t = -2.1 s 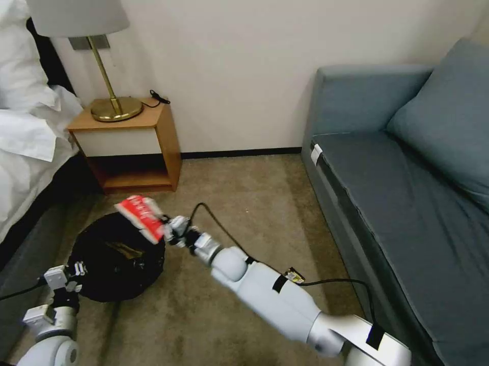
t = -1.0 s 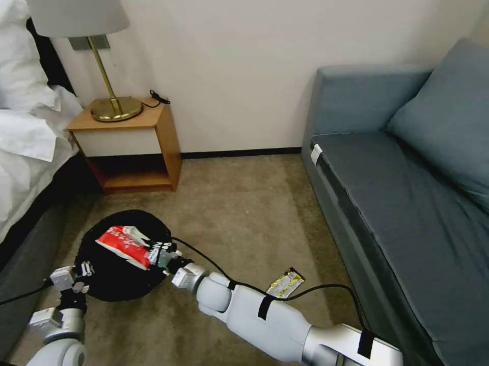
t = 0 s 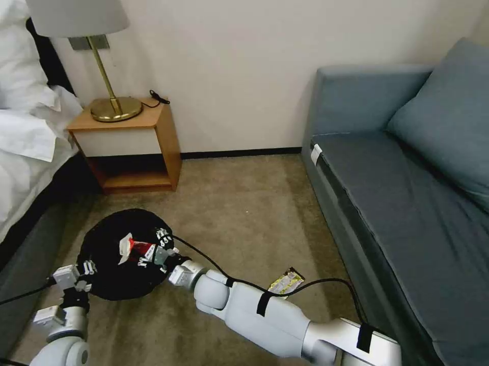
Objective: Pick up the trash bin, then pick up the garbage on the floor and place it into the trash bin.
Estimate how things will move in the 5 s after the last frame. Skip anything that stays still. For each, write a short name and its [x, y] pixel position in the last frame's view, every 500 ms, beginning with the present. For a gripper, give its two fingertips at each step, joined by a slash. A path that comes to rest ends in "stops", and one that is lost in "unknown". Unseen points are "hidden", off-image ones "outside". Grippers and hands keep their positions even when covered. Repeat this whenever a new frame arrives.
trash bin with black liner: [125, 255] [126, 256] [127, 259] [129, 258] [131, 257] [128, 256] [127, 258] [128, 261] [127, 265] [129, 268] [130, 270]
red and white wrapper: [136, 249] [135, 255] [142, 251] [147, 253] [149, 255] [146, 255] [145, 256] [145, 260] [144, 263] [146, 266] [147, 267]
robot's left gripper: [87, 248]/[89, 247] [87, 248]/[89, 248] [89, 251]/[91, 251] [91, 249]/[94, 249] [93, 248]/[95, 247] [90, 247]/[92, 247] [89, 250]/[91, 249] [90, 252]/[92, 252] [89, 257]/[91, 257] [92, 259]/[94, 259] [91, 261]/[93, 260]
robot's right gripper: [146, 228]/[132, 249] [137, 224]/[120, 256] [143, 213]/[136, 246] [145, 216]/[144, 248] [142, 210]/[144, 243] [173, 196]/[170, 228] [239, 238]/[237, 268] [278, 263]/[279, 292] [284, 269]/[281, 295] [290, 272]/[285, 296] [293, 269]/[288, 293]

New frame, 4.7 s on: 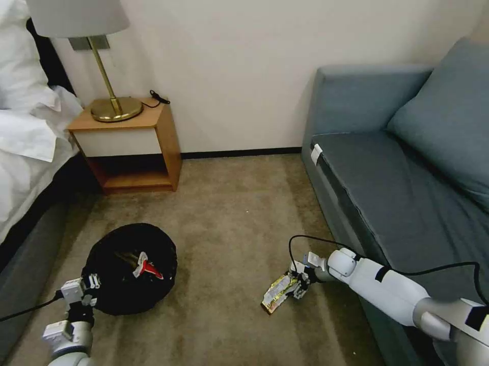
trash bin with black liner: [130, 269] [130, 270] [128, 268] [128, 268] [130, 267] [132, 266] [134, 263] stops
red and white wrapper: [147, 267] [147, 268] [145, 266] [146, 265] [147, 265] [148, 264] [151, 262] stops
yellow and silver wrapper: [283, 290] [281, 290] [280, 291] [280, 290] [271, 280] [241, 257] [180, 237] [123, 249] [116, 250] [127, 251] [136, 263]
robot's left gripper: [91, 261]/[94, 260] [92, 261]/[94, 261] [90, 260]/[92, 260] [91, 259]/[93, 259] [91, 259]/[93, 259] [93, 259]/[95, 258] [95, 255]/[98, 255] stops
robot's right gripper: [292, 270]/[287, 294] [289, 270]/[285, 294] [289, 273]/[286, 294] [287, 275]/[286, 291] [283, 276]/[283, 280] [264, 259]/[264, 260] [191, 222]/[191, 222] [137, 241]/[136, 241] [135, 250]/[135, 251] [149, 250]/[146, 256] [154, 238]/[141, 259]

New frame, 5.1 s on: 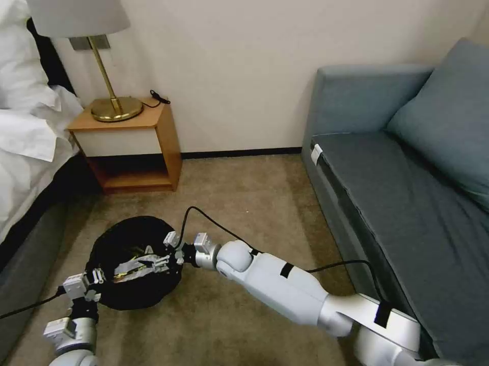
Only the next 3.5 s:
robot's left gripper: [95, 255]/[97, 254] [85, 263]/[87, 262] [89, 270]/[90, 268] [88, 282]/[92, 276] [65, 274]/[85, 255] [45, 246]/[83, 227] [72, 235]/[117, 227] [78, 239]/[125, 232]
robot's right gripper: [155, 239]/[140, 263] [160, 206]/[137, 226] [210, 166]/[190, 170] [213, 173]/[193, 181] [223, 175]/[203, 184] [249, 180]/[227, 187] [298, 196]/[269, 202] [305, 201]/[275, 207]

